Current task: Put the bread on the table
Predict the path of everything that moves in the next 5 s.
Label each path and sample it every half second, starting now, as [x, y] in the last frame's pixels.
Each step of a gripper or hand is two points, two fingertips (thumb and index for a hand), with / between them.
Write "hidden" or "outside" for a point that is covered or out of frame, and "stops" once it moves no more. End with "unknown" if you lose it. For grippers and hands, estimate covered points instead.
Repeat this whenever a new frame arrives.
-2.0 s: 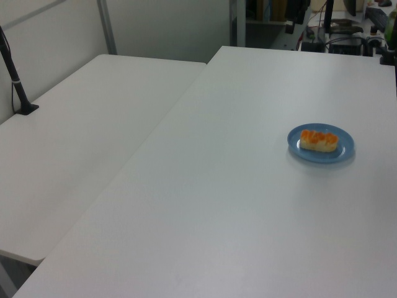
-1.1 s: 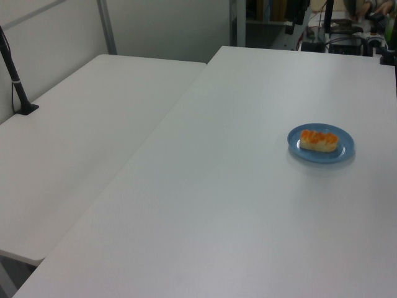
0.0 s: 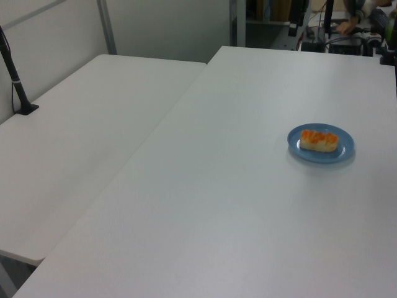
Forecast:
human hand on the right: [377, 5]/[382, 6] [368, 15]/[368, 21] [359, 31]/[355, 37] [359, 31]/[355, 37] [359, 32]/[355, 37] [359, 30]/[357, 35] [370, 6]/[370, 12] outside outside outside outside
gripper: [299, 27]/[293, 37] [299, 28]/[293, 37] [299, 28]/[292, 38] [299, 30]/[293, 39] [299, 30]/[293, 40] [301, 31]/[295, 41] [309, 40]/[304, 50] [324, 74]/[322, 86] [320, 104]/[318, 117] [321, 122]/[320, 136] [317, 132]/[316, 145]

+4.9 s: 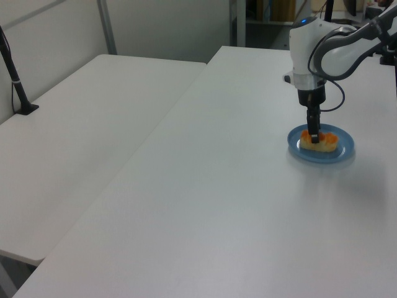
orange-topped bread loaf: [319, 141] [319, 141] [311, 126] [292, 86] [297, 86] [303, 93] stops
gripper: [317, 129]/[316, 142] [317, 139]/[317, 145] [311, 127]/[310, 129] [291, 84]/[290, 86] [296, 86]/[295, 88] [303, 93]/[303, 95] [303, 87]/[302, 96] [302, 70]/[297, 83] [299, 50]/[289, 61] [300, 29]/[286, 40] [296, 38]/[286, 51]

